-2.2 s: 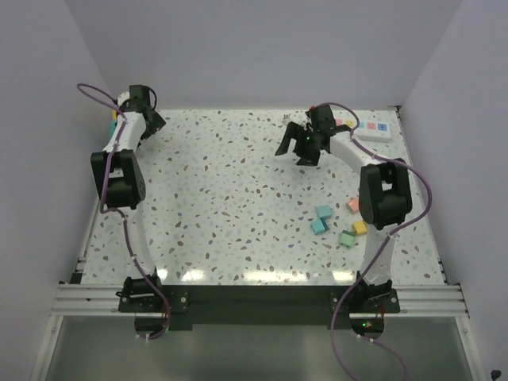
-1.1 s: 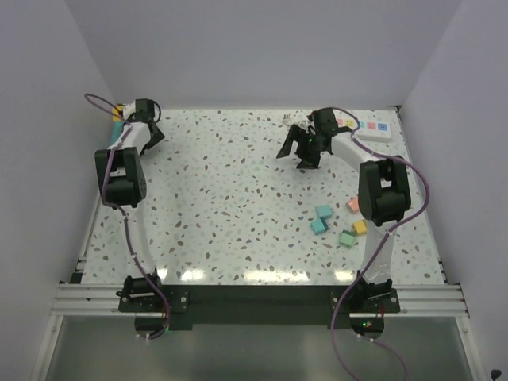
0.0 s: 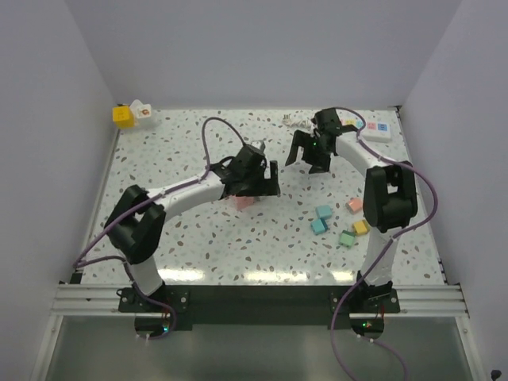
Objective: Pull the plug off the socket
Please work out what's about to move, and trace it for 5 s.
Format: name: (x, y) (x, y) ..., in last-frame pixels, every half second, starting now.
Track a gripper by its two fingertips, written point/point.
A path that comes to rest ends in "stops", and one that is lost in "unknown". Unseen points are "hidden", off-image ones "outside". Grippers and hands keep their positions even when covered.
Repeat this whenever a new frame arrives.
teal triangular socket: hidden (248, 176) (248, 176) (247, 178) (246, 186) (245, 191) (246, 193) (246, 196) (237, 186) (233, 173) (232, 178)
large pink cube plug: (244, 198) (244, 198) (244, 198) (245, 198) (250, 203) (254, 204) (257, 206) (256, 206) (270, 198) (310, 193) (325, 184)
plain white cube plug: (266, 186) (266, 186) (266, 186) (266, 186) (267, 189) hidden hidden hidden (252, 177) (254, 168) (254, 172)
robot's left gripper: (254, 192)/(279, 191) (242, 166)/(259, 180) (232, 165)/(247, 183) (246, 174)/(252, 181) (244, 181)/(250, 185) (244, 183)/(251, 185) (247, 187)/(252, 188) (246, 189)/(250, 189) (233, 178)/(239, 178) (229, 165)/(235, 166) (228, 175)/(234, 175)
robot's right gripper: (287, 164)/(309, 172) (290, 166)/(312, 173) (293, 174)/(316, 181) (289, 178)/(310, 183) (265, 195)/(286, 192) (246, 207)/(267, 194) (243, 211)/(262, 198) (245, 209)/(258, 201) (264, 199)/(278, 189) (306, 187)/(325, 184) (317, 173)/(335, 176)

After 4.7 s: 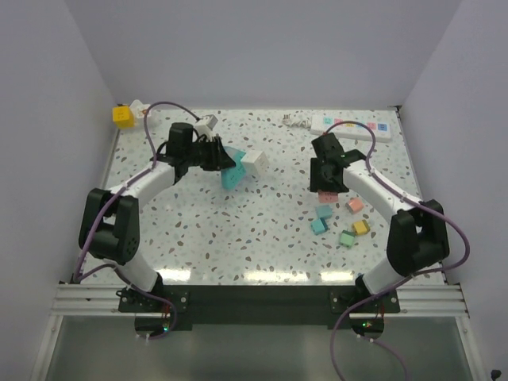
teal triangular socket: (233, 168) (232, 182) (232, 182) (235, 185) (241, 191) (242, 191) (244, 190) (250, 186) (257, 176) (256, 170) (237, 168)
large pink cube plug: (328, 192) (324, 179) (321, 190) stops
plain white cube plug: (255, 163) (253, 176) (253, 176) (257, 179) (265, 189) (267, 190) (269, 193) (276, 190) (287, 181) (287, 175) (289, 172)
robot's left gripper: (229, 163)/(235, 164) (228, 176)/(234, 177) (227, 175)/(233, 176) (231, 178)/(237, 179) (240, 185)/(245, 186) (242, 185)/(247, 187) (248, 183)/(253, 184) (251, 179)/(256, 181) (256, 166)/(262, 168) (254, 163)/(260, 164) (226, 155)/(235, 155)
robot's right gripper: (317, 190)/(335, 190) (318, 176)/(334, 179) (309, 187)/(334, 192) (292, 177)/(318, 178) (258, 186)/(279, 176) (259, 198)/(272, 190) (260, 198)/(273, 192) (267, 195)/(281, 189) (276, 185)/(290, 179) (275, 181)/(290, 176) (275, 180)/(289, 176)

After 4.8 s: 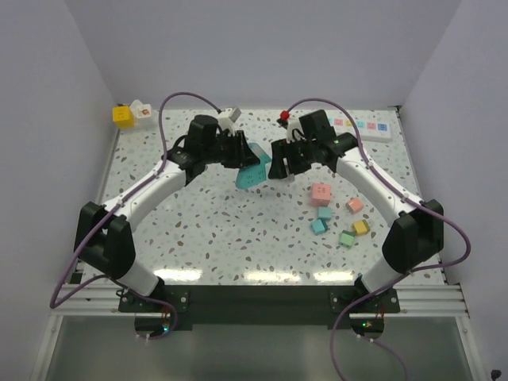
teal triangular socket: (253, 167) (205, 171) (209, 167) (211, 171) (213, 173) (217, 176) (239, 178) (256, 187) (258, 184) (266, 177) (319, 138)
large pink cube plug: (320, 194) (320, 194) (320, 194) (320, 194) (320, 194) (323, 204) (324, 208) stops
plain white cube plug: (285, 170) (298, 176) (334, 163) (327, 167) (327, 174) hidden (328, 181) stops
small light teal plug: (325, 213) (325, 213) (325, 213) (325, 213) (325, 213) (328, 220) (331, 225) stops
small darker teal plug: (319, 226) (319, 226) (319, 226) (319, 226) (319, 226) (319, 232) (321, 236) stops
robot's left gripper: (248, 159)/(255, 159) (200, 162)/(209, 162) (205, 158)/(214, 158) (207, 163)/(215, 163) (208, 165)/(217, 165) (213, 168)/(221, 168) (225, 170)/(232, 171) (255, 179)/(257, 181) (257, 178)/(257, 180) (239, 162)/(245, 165) (202, 152)/(221, 151)
robot's right gripper: (272, 176)/(286, 171) (287, 180)/(303, 177) (327, 161)/(344, 164) (320, 165)/(336, 169) (318, 172)/(334, 177) (311, 197)/(333, 202) (309, 187)/(334, 191) (274, 177)/(290, 175) (265, 191)/(268, 189) (270, 185)/(273, 184) (321, 138)/(326, 143)

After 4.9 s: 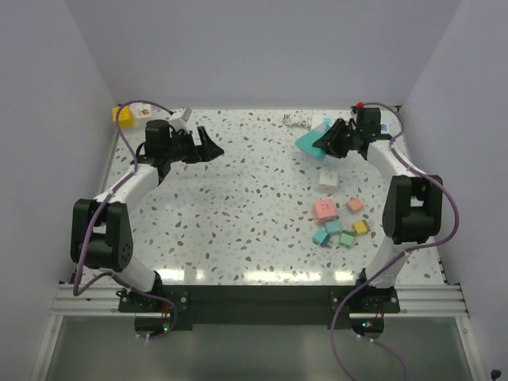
teal triangular socket: (315, 141) (343, 118) (353, 120) stops
large yellow cube plug: (123, 116) (123, 116) (123, 116) hidden (123, 116) (123, 116) (124, 116) (136, 127) hidden hidden (230, 192)
white cube plug with orange picture: (144, 113) (144, 113) hidden hidden hidden hidden hidden hidden hidden (245, 206) (245, 208)
white triangular socket: (141, 117) (141, 117) hidden hidden hidden hidden hidden (156, 131) (225, 180) (243, 195) (247, 198)
robot's left gripper: (205, 153)/(223, 151) (188, 152)/(210, 150) (164, 132)/(188, 127) (133, 116)/(157, 106) (136, 117)/(159, 109) (136, 118)/(159, 112) (138, 113)/(156, 110) (150, 125)/(166, 123) (224, 175)/(238, 180) (241, 201)/(260, 211) (233, 173)/(256, 182)
robot's right gripper: (313, 145)/(318, 150) (341, 117)/(343, 124) (344, 118)/(347, 137) (336, 120)/(345, 141) (296, 144)/(313, 157) (297, 148)/(314, 160) (295, 152)/(309, 163) (295, 152)/(309, 163) (291, 155)/(308, 164) (288, 165)/(308, 171) (273, 177)/(295, 175)

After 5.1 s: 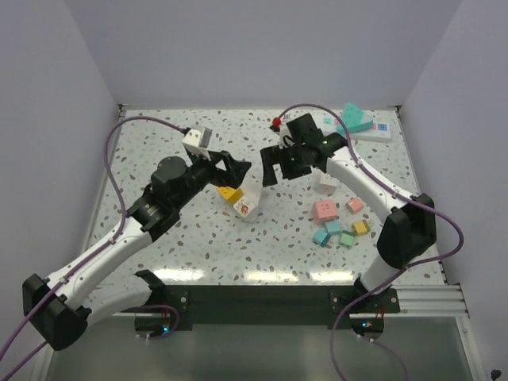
large yellow cube plug: (230, 192) (231, 194) (228, 191) (228, 179) (221, 172) (218, 174) (226, 170) (237, 165) (241, 162) (248, 160) (251, 159)
white cube plug with orange picture: (245, 209) (245, 209) hidden (245, 193) (238, 184) (236, 185) (243, 182) (254, 179) (260, 176) (265, 175) (267, 175)
white triangular socket: (247, 198) (247, 198) hidden (240, 201) (229, 196) (227, 197) (232, 195) (241, 191) (245, 189) (251, 187) (254, 185)
robot's left gripper: (224, 154)/(249, 163) (178, 173)/(202, 167) (178, 186)/(200, 178) (194, 198)/(212, 191) (204, 196)/(218, 187) (214, 195)/(219, 190) (217, 192)/(223, 188) (226, 183)/(232, 180) (230, 181)/(235, 179) (224, 192)/(224, 192) (228, 177)/(240, 169)
robot's right gripper: (264, 184)/(287, 177) (234, 211)/(253, 191) (237, 215)/(252, 200) (235, 205)/(250, 197) (222, 195)/(236, 193) (220, 196)/(234, 196) (224, 193)/(239, 194) (243, 185)/(254, 187) (249, 184)/(261, 184) (260, 177)/(272, 180) (255, 180)/(267, 181)

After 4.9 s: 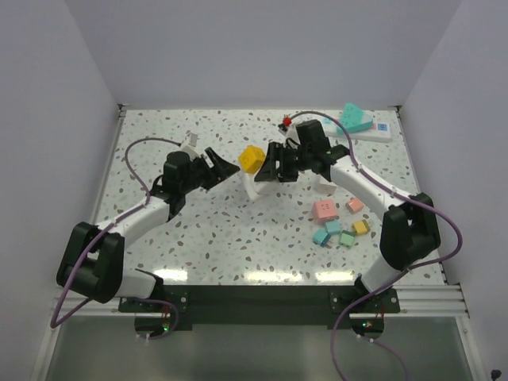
large yellow cube plug: (252, 159) (246, 163) (247, 166) (241, 171) (246, 177) (258, 185) (262, 188) (266, 191) (264, 187) (263, 180) (259, 176)
white cube plug with orange picture: (268, 175) (262, 179) (262, 181) (275, 175) (297, 185) (308, 199) (292, 196) stops
white triangular socket: (255, 185) (252, 189) (253, 191) (249, 196) (243, 200) (238, 202) (242, 203) (244, 204) (242, 199) (241, 187) (236, 182)
robot's left gripper: (227, 176)/(239, 168) (237, 186)/(247, 179) (241, 187)/(247, 182) (229, 195)/(234, 190) (230, 189)/(236, 185) (235, 185)/(241, 183) (240, 184)/(246, 182) (244, 186)/(249, 184) (237, 182)/(251, 178) (220, 179)/(239, 175) (230, 181)/(244, 179)
robot's right gripper: (256, 179)/(268, 181) (250, 183)/(262, 183) (249, 186)/(262, 187) (266, 162)/(278, 163) (293, 181)/(309, 181) (300, 196)/(319, 196) (271, 180)/(294, 178) (255, 193)/(275, 189) (256, 196)/(269, 195) (254, 180)/(268, 182) (249, 175)/(261, 180)

